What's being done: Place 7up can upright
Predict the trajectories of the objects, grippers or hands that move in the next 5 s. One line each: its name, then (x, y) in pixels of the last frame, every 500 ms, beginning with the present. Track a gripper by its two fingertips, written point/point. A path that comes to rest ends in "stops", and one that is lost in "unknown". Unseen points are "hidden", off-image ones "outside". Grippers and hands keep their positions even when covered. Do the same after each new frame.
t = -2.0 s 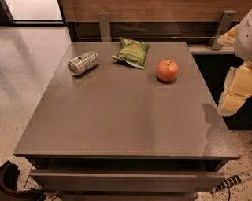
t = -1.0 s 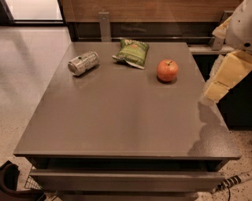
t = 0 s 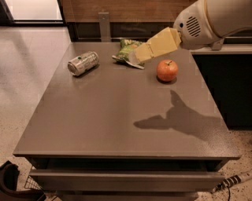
robot gripper with yellow fingers: (131, 59)/(175, 40) (117, 45)/(169, 42) (114, 38)/(171, 47) (111, 33)/(168, 52) (102, 29)/(153, 60) (90, 24)/(137, 62) (79, 23)/(125, 64) (75, 30)/(120, 67) (74, 36)/(119, 69) (72, 37)/(116, 70) (65, 37)/(107, 71)

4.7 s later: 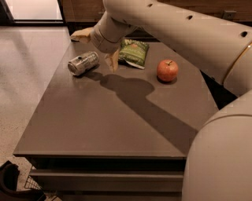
robot gripper with yellow fingers: (71, 37)/(114, 71) (61, 36)/(104, 71) (59, 34)/(101, 68) (62, 33)/(102, 65) (67, 38)/(107, 66) (65, 44)/(104, 69) (65, 46)/(102, 71) (66, 45)/(101, 70) (67, 46)/(100, 71) (69, 50)/(98, 72) (74, 56)/(93, 71)

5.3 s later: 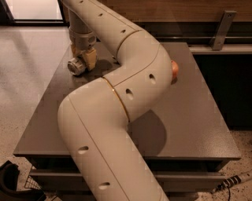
silver and green 7up can: (81, 63) (81, 63) (80, 62) (83, 59) (90, 55) (97, 50) (104, 46) (112, 42) (116, 35) (114, 25) (112, 20)
robot gripper with yellow fingers: (75, 57)/(91, 70) (74, 57)/(90, 70) (74, 57)/(89, 69) (77, 53)/(93, 67) (82, 48)/(99, 61) (88, 44)/(106, 57) (95, 40)/(113, 53) (102, 36)/(120, 49) (105, 30)/(124, 42) (102, 21)/(122, 30) (100, 18)/(118, 22)

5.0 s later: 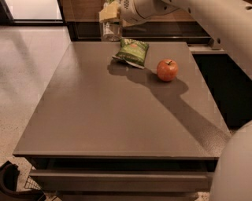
silver and green 7up can: (112, 20) (110, 24) (107, 27) (104, 33) (98, 45) (91, 51) (85, 54) (84, 56) (85, 61) (85, 65) (86, 69)
robot gripper with yellow fingers: (100, 18)/(118, 22) (98, 23)/(115, 23) (95, 27)/(112, 24) (91, 35)/(108, 28) (86, 49)/(102, 38) (80, 56)/(95, 43) (75, 60)/(90, 45) (74, 63)/(88, 48) (74, 67)/(89, 53) (75, 70)/(90, 57) (76, 74)/(91, 60)

